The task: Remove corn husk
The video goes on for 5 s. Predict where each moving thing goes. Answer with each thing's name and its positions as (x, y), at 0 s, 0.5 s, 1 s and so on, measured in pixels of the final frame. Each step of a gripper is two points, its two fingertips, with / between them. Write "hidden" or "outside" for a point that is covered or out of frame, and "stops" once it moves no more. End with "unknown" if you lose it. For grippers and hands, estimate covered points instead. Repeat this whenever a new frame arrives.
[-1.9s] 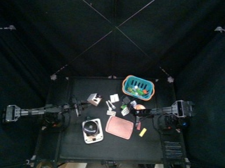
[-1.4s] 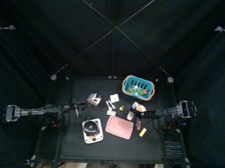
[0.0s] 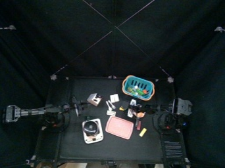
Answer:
yellow toy corn cob: (123, 108) (123, 108) (121, 108) (119, 110) (117, 111) (116, 113) (116, 111) (116, 108) (116, 108) stops
green toy corn husk: (123, 107) (123, 107) (122, 108) (120, 110) (118, 111) (117, 113) (117, 111) (117, 108) (117, 107) stops
left gripper: (90, 103)/(90, 104) (90, 103)/(90, 104) (91, 105)/(91, 106) (96, 109)/(96, 111) (103, 108)/(103, 116) (108, 105)/(108, 115) (110, 101)/(112, 108) (111, 103)/(111, 111) (113, 103)/(113, 111) (114, 103)/(115, 111) (114, 103)/(115, 110)
right gripper: (123, 112)/(125, 105) (124, 110)/(125, 105) (123, 110)/(124, 106) (121, 112)/(122, 108) (119, 113)/(120, 109) (118, 115)/(119, 111) (118, 114)/(118, 109) (118, 111)/(119, 107) (118, 110)/(119, 106) stops

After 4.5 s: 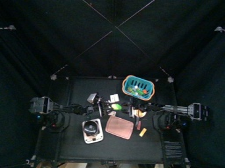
yellow toy corn cob: (116, 107) (116, 106) (116, 105) (116, 107) (116, 106) (115, 103) (115, 101) (115, 101) (116, 101) (116, 102) (117, 103)
green toy corn husk: (117, 107) (117, 106) (117, 105) (117, 107) (116, 106) (115, 103) stops
left gripper: (114, 103)/(115, 111) (114, 103)/(115, 110) (115, 103)/(115, 109) (115, 104)/(115, 109) (114, 103)/(115, 108) (113, 101)/(115, 105) stops
right gripper: (118, 109)/(118, 105) (118, 109)/(118, 104) (118, 108)/(118, 104) (117, 111)/(118, 103) (116, 110)/(117, 101) (115, 108)/(119, 100) (114, 107)/(119, 99) (114, 106)/(118, 98) (114, 105)/(118, 99) (115, 105)/(117, 100) (116, 106)/(118, 101)

